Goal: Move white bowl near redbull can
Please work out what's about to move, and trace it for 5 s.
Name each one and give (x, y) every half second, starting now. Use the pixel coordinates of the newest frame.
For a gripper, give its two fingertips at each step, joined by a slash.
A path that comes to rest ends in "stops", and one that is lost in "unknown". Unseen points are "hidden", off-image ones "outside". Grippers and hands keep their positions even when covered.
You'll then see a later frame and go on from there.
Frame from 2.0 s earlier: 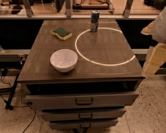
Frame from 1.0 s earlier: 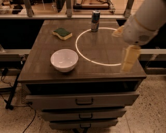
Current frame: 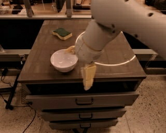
robot gripper: (65, 51)/(86, 90) (54, 55)/(77, 92) (53, 54)/(74, 88) (60, 62)/(72, 82) (62, 65)/(72, 82) (64, 66)/(71, 81) (66, 67)/(71, 80) (66, 67)/(71, 80) (66, 67)/(71, 80) (64, 65)/(71, 80) (61, 58)/(73, 83)

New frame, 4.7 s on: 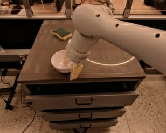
white bowl: (65, 61) (65, 60) (64, 59) (64, 58) (64, 58) (64, 57) (65, 56) (71, 48) (82, 27) (90, 22) (99, 17)
robot gripper: (64, 65)/(71, 80) (60, 55)/(74, 84) (57, 51)/(74, 86) (56, 52)/(73, 84) (58, 53)/(73, 80) (63, 57)/(71, 72) (67, 62)/(69, 65) (73, 54)/(75, 57) (85, 34)/(87, 38) (93, 28)/(95, 32) (102, 22)/(104, 26)

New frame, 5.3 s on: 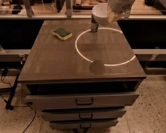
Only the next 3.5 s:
white bowl: (104, 14) (107, 19) (109, 25) (107, 28) (105, 29) stops
robot gripper: (108, 19)/(109, 23) (110, 23)/(111, 27) (112, 28)/(113, 31) (109, 30)/(110, 34) (107, 30)/(109, 35) (107, 24)/(111, 36) (107, 6)/(118, 37) (115, 0)/(126, 28)

